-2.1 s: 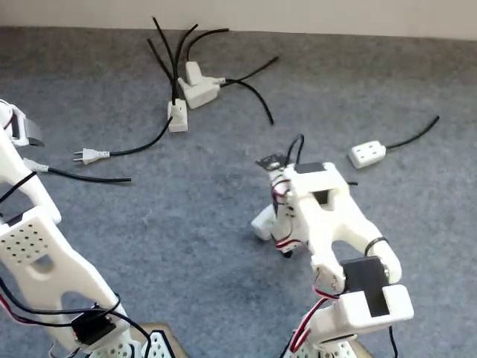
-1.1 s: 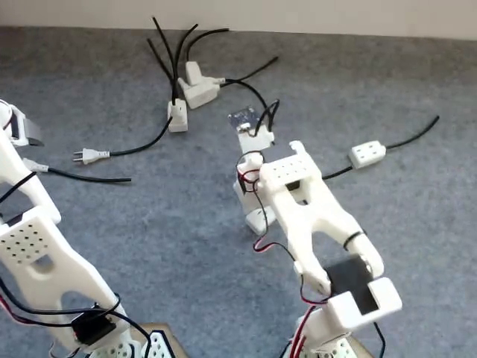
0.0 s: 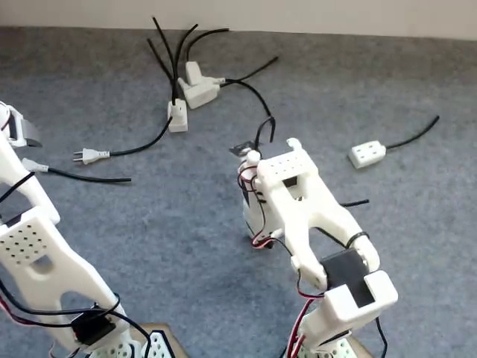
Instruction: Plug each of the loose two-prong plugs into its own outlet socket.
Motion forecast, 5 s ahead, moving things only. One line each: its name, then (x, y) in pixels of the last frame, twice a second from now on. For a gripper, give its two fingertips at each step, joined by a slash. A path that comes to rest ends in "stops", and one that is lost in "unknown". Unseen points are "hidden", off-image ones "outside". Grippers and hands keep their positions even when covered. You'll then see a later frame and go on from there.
white outlet socket with black cord: (266, 230) (267, 231) (267, 229) (267, 229) (266, 230) (270, 239) (271, 241) (277, 218) (262, 218) (232, 237) (207, 250)
left gripper: (21, 151)/(40, 146) (20, 151)/(39, 147) (20, 151)/(38, 147) (19, 151)/(37, 147) (19, 151)/(37, 147) (19, 151)/(37, 147) (19, 151)/(37, 147) (30, 143)/(49, 139) (36, 153)/(57, 150) (38, 177)/(59, 174) (40, 196)/(62, 194)
right gripper: (267, 245)/(262, 222) (273, 250)/(267, 224) (281, 257)/(272, 227) (277, 239)/(276, 216) (270, 239)/(273, 217) (272, 250)/(277, 230) (273, 252)/(279, 233) (278, 228)/(285, 210) (259, 226)/(267, 208) (224, 241)/(232, 225) (196, 251)/(205, 236)

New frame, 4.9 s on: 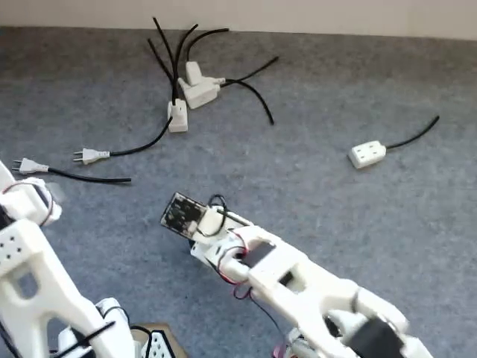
white outlet socket with black cord: (208, 253) (205, 236) (202, 220) (200, 215) (199, 217) (199, 219) (196, 222) (193, 224) (185, 228) (177, 236) (174, 237)
left gripper: (39, 195)/(61, 193) (44, 200)/(65, 198) (48, 204)/(68, 202) stops
right gripper: (195, 254)/(204, 239) (201, 243)/(210, 227) (206, 232)/(216, 216) (208, 228)/(218, 212) (207, 229)/(217, 213) (207, 231)/(216, 214) (204, 233)/(213, 216) (200, 236)/(208, 219) (191, 240)/(199, 222) (187, 244)/(193, 224) (197, 231)/(204, 211)

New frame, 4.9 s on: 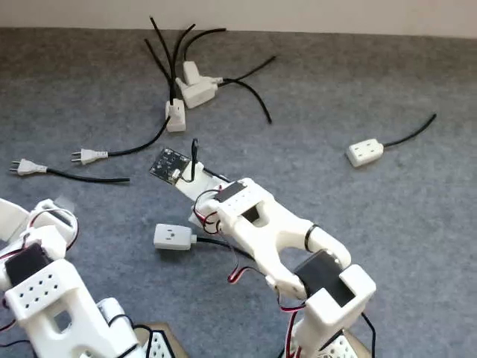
white outlet socket with black cord: (174, 237) (174, 237) (176, 233) (181, 209) (199, 186) (209, 177) stops
left gripper: (49, 206)/(69, 204) (43, 208)/(63, 205) (17, 219)/(36, 212) (17, 219)/(36, 212) (17, 219)/(36, 212) (23, 215)/(42, 210) (28, 198)/(49, 190) (31, 172)/(51, 159) (25, 170)/(39, 153) (21, 175)/(30, 159) (21, 175)/(29, 161)
right gripper: (198, 227)/(205, 209) (190, 244)/(197, 220) (175, 246)/(181, 224) (179, 222)/(189, 203) (208, 200)/(221, 183) (227, 193)/(239, 179) (234, 196)/(243, 186) (246, 202)/(253, 195) (246, 204)/(251, 199) stops

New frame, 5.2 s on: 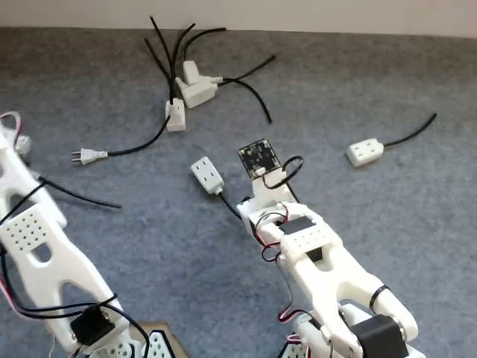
white two-prong plug with black cord: (25, 169) (71, 143) (111, 130) (135, 135) (159, 144) (195, 163) (230, 183) (251, 195) (250, 196) (253, 197) (249, 192)
left gripper: (19, 175)/(28, 162) (63, 143)/(79, 136) (101, 127)/(122, 125) (125, 135)/(149, 132) (148, 144)/(173, 143) (184, 162)/(207, 165) (219, 179)/(241, 187) (240, 190)/(262, 201) (239, 191)/(262, 201) (242, 191)/(265, 201) (238, 187)/(261, 198)
right gripper: (243, 204)/(248, 199) (243, 204)/(248, 199) (243, 204)/(248, 199) (247, 198)/(252, 194) (249, 188)/(255, 185) (241, 186)/(246, 183) (232, 183)/(238, 182) (254, 169)/(260, 168) (321, 138)/(326, 137) (271, 118)/(278, 117) (297, 158)/(303, 156)

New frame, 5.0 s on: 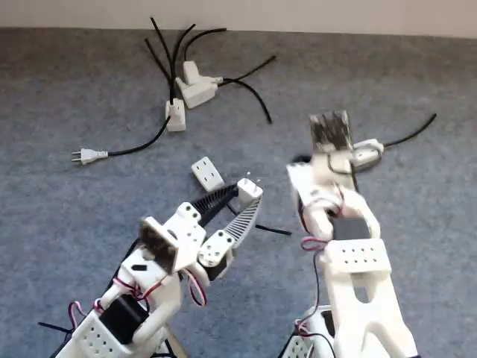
white two-prong plug with black cord: (249, 192) (252, 195) (252, 195) (250, 194) (249, 193) (237, 185) (210, 170) (190, 157) (197, 157) (203, 157) (203, 155)
left gripper: (238, 187)/(261, 198) (241, 190)/(264, 200) (241, 190)/(264, 200) (240, 189)/(263, 199) (240, 188)/(261, 199) (229, 180)/(249, 191) (202, 163)/(223, 171) (182, 150)/(202, 156) (188, 152)/(207, 158) (195, 155)/(212, 159) (194, 153)/(212, 157)
right gripper: (297, 158)/(303, 156) (298, 132)/(304, 129) (249, 165)/(255, 161) (262, 177)/(267, 173) (291, 179)/(297, 175) (311, 190)/(317, 187) (316, 217)/(322, 214) (320, 238)/(326, 236) stops

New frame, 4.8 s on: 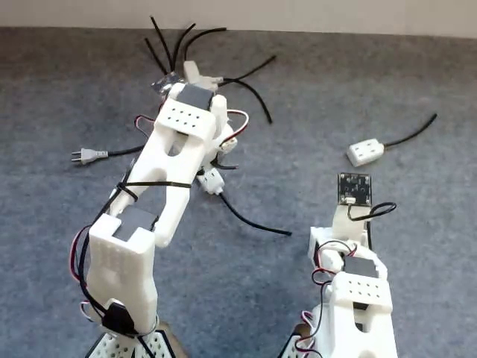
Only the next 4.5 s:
white outlet socket with black cord: (209, 177) (209, 177) (209, 177) (209, 177) (209, 175) (209, 175) (209, 175) (207, 181) (206, 204) (202, 206)
white two-prong plug with black cord: (207, 157) (198, 151) (203, 154) (203, 156) (203, 156) (203, 156) (203, 154) (202, 161) (203, 182) (201, 184)
left gripper: (198, 156)/(215, 160) (189, 149)/(206, 152) (194, 153)/(212, 157) (195, 154)/(212, 158) (195, 154)/(212, 158) (195, 154)/(212, 158) (194, 152)/(211, 156) (193, 158)/(210, 163) (194, 179)/(212, 184) (192, 181)/(209, 186)

